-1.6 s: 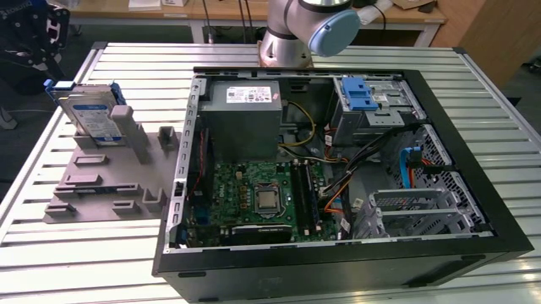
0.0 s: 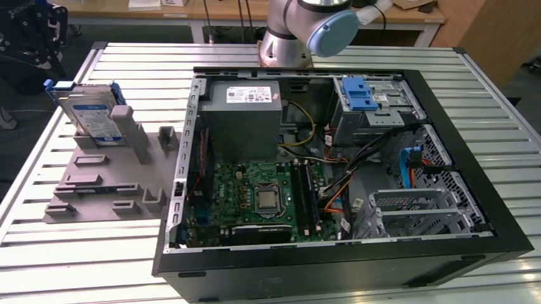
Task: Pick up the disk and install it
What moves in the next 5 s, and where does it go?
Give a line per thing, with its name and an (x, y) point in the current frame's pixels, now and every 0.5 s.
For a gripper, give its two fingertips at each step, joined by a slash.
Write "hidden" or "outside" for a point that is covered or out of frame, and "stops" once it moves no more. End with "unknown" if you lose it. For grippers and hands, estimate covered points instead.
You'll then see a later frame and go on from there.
gripper: (61, 78)/(61, 78) (61, 79)/(61, 79) (62, 78)/(59, 82) (66, 74)/(55, 86) (66, 75)/(56, 89) (69, 75)/(58, 90) (69, 76)/(59, 90) (67, 78)/(57, 92) (68, 80)/(58, 94) (69, 82)/(60, 96) (70, 84)/(61, 98)

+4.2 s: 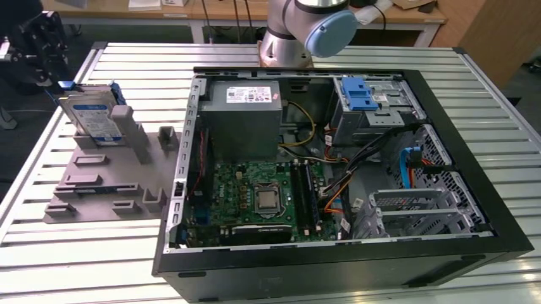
gripper: (68, 81)/(59, 95) (69, 83)/(60, 97) (70, 85)/(61, 99) (72, 88)/(63, 102) (74, 90)/(65, 104) (74, 90)/(65, 104) (74, 90)/(66, 104) (75, 91)/(66, 105) stops

